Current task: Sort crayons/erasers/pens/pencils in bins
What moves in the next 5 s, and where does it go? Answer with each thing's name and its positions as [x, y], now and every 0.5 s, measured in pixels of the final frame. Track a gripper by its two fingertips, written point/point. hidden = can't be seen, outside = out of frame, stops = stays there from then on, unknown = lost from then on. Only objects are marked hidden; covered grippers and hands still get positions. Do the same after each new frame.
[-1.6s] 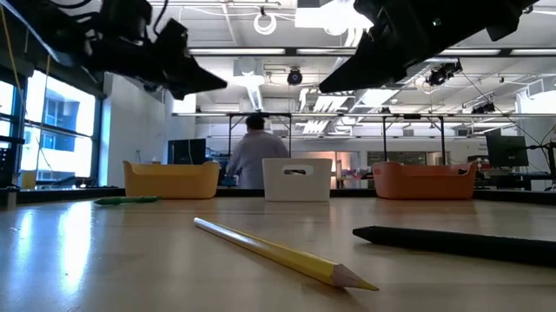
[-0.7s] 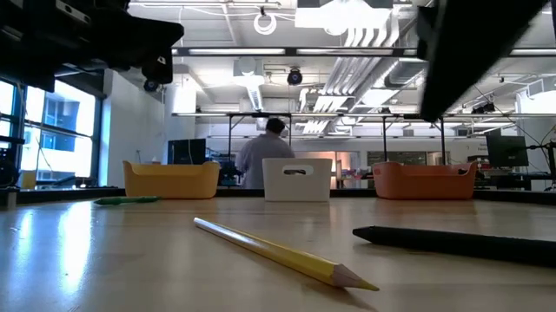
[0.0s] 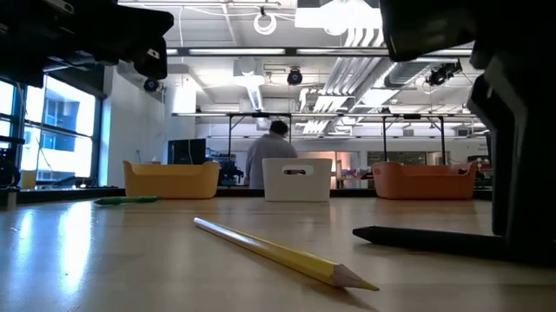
black pen: [465, 244] [454, 231] [431, 170] [373, 96] [317, 120] [303, 155] hidden hidden hidden hidden hidden
robot's left gripper: [176, 22]/[176, 22] [180, 26]/[180, 26] [186, 31]/[186, 31] [188, 32]/[188, 32] [188, 33]/[188, 33] [189, 34]/[189, 34] [189, 34]/[189, 34] [189, 34]/[189, 34] [189, 34]/[189, 34] [187, 41]/[187, 41] [189, 80]/[189, 80]
robot's right gripper: [527, 256]/[512, 242] [498, 272]/[493, 266] [433, 166]/[432, 166] [369, 93]/[370, 94] [301, 116]/[302, 116] [294, 148]/[296, 149] [296, 176]/[297, 177] [295, 179]/[297, 179] [292, 179]/[299, 180] [280, 111]/[280, 112] [299, 83]/[299, 83]

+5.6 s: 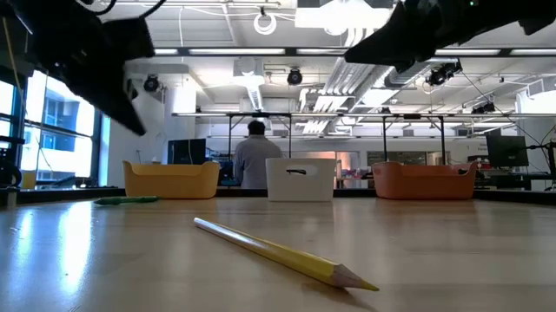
green pen: [126, 200] [126, 200] [126, 200] [133, 200] [151, 185] [202, 131] [259, 108] [284, 154] [291, 171] hidden hidden
robot's left gripper: [151, 133]/[151, 133] [122, 172]/[127, 171] [119, 186]/[127, 185] [113, 206]/[119, 207] [120, 203]/[120, 203] [185, 126]/[185, 126] [252, 117]/[253, 117] [280, 158]/[280, 158] [279, 171]/[281, 171] [278, 161]/[281, 160] [280, 115]/[280, 115]
robot's right gripper: [345, 58]/[345, 58] [348, 53]/[348, 53] [348, 53]/[348, 53] [348, 53]/[348, 53] [348, 53]/[348, 53] [348, 52]/[348, 52] [349, 54]/[349, 54] [349, 54]/[349, 54] [349, 54]/[349, 54] [350, 55]/[350, 55] [358, 61]/[358, 61]

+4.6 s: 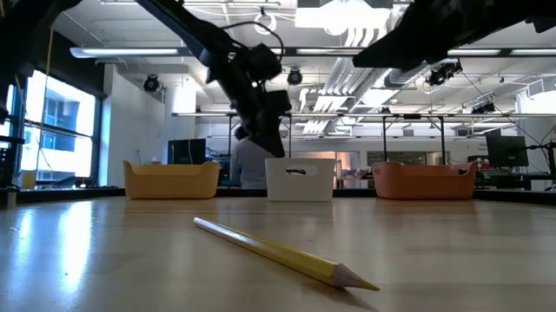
robot's left gripper: [279, 153]/[281, 152] [274, 101]/[274, 101] [210, 41]/[210, 41] [198, 21]/[198, 21] [198, 24]/[198, 24] [197, 23]/[197, 23] [199, 26]/[199, 26] [203, 27]/[203, 26] outside outside outside
robot's right gripper: [353, 61]/[353, 61] [363, 62]/[363, 62] [427, 90]/[427, 90] outside outside outside outside outside [355, 21]/[355, 21] outside outside

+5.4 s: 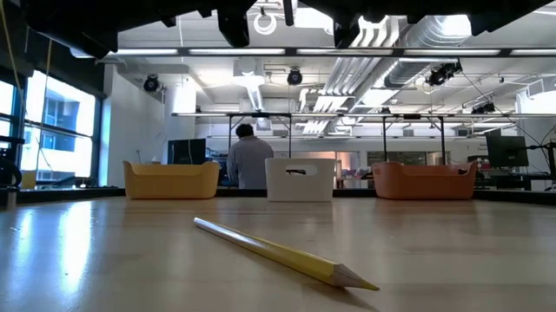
dark crayon: [288, 9] [279, 9] [226, 54] [193, 112] [189, 157] hidden hidden hidden hidden hidden hidden
robot's left gripper: outside outside [240, 9]/[240, 9] [195, 101]/[195, 101] [188, 158]/[188, 159] [194, 179]/[194, 179] [194, 170]/[197, 171] [219, 105]/[219, 105] [195, 34]/[195, 34] [192, 29]/[192, 29] [190, 25]/[190, 25]
robot's right gripper: outside outside/[282, 2] [283, 68]/[284, 71] [305, 98]/[305, 98] [307, 105]/[307, 105] [307, 106]/[307, 106] [308, 107]/[308, 107] [307, 97]/[307, 97] [302, 66]/[302, 66] [271, 101]/[271, 101] [248, 193]/[255, 195]

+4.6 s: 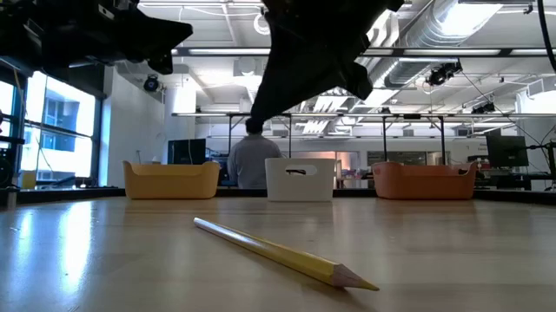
yellow pencil: [287, 256] [287, 256] [309, 242] [314, 233] [317, 178] [331, 139] [378, 113] [410, 137] [422, 162] hidden hidden
robot's right gripper: [259, 116]/[259, 116] [231, 219]/[249, 222] [277, 253]/[287, 249] [313, 263]/[314, 259] [317, 185]/[317, 185] [326, 141]/[326, 141] [374, 107]/[374, 107] [408, 137]/[408, 137] [423, 160]/[423, 160] [427, 181]/[427, 181] [428, 182]/[427, 179]

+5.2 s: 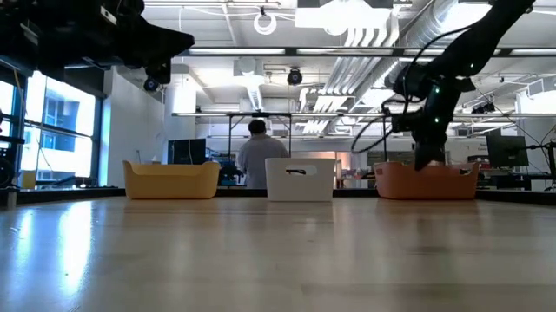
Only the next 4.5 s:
robot's left gripper: [193, 39]/[193, 39] [182, 39]/[182, 39] [164, 29]/[164, 29] [157, 26]/[157, 26] [147, 32]/[147, 32] [136, 32]/[136, 32] [139, 39]/[139, 39] [143, 54]/[143, 54] [141, 54]/[141, 54] [145, 65]/[145, 65]
robot's right gripper: [418, 172]/[418, 167] [381, 127]/[381, 127] [343, 75]/[343, 75] [365, 78]/[365, 78] [397, 73]/[397, 73] [411, 71]/[411, 71] [419, 78]/[419, 78] [423, 84]/[423, 84] [422, 90]/[422, 90] [421, 91]/[421, 91]

